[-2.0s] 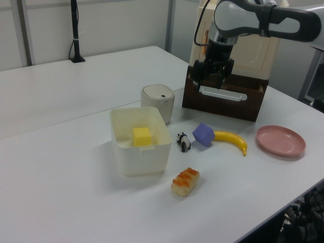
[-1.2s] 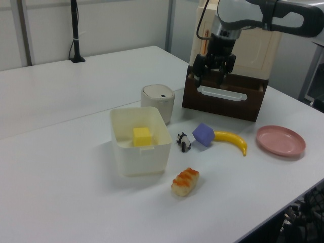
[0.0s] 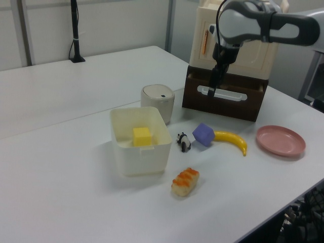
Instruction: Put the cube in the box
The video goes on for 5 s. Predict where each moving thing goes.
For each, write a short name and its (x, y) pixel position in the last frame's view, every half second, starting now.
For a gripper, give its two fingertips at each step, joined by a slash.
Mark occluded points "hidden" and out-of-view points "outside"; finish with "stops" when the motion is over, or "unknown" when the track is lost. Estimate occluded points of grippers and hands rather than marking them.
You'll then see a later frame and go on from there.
purple cube: (204, 135) (204, 135) (204, 135) (204, 135) (204, 135) (204, 135) (203, 135) (203, 134) (203, 134) (201, 121) (197, 108)
gripper: (218, 84)/(211, 95) (216, 92)/(216, 106) (213, 102)/(222, 115) (207, 106)/(220, 118) (201, 110)/(214, 122) (200, 112)/(213, 124) (198, 119)/(211, 130) (197, 125)/(210, 135) (200, 127)/(208, 134) (199, 119)/(207, 126) (196, 103)/(202, 111)

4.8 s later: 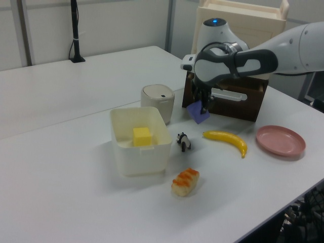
purple cube: (198, 112) (196, 101) (184, 102) (173, 106) (154, 112) (143, 150) (142, 153) stops
gripper: (197, 105)/(203, 113) (197, 94)/(199, 102) (188, 95)/(185, 103) (178, 100)/(172, 107) (161, 107)/(152, 112) (158, 103)/(139, 109) (158, 103)/(138, 109) (173, 95)/(153, 100) (203, 86)/(181, 90) (223, 84)/(201, 89) (228, 83)/(205, 86)

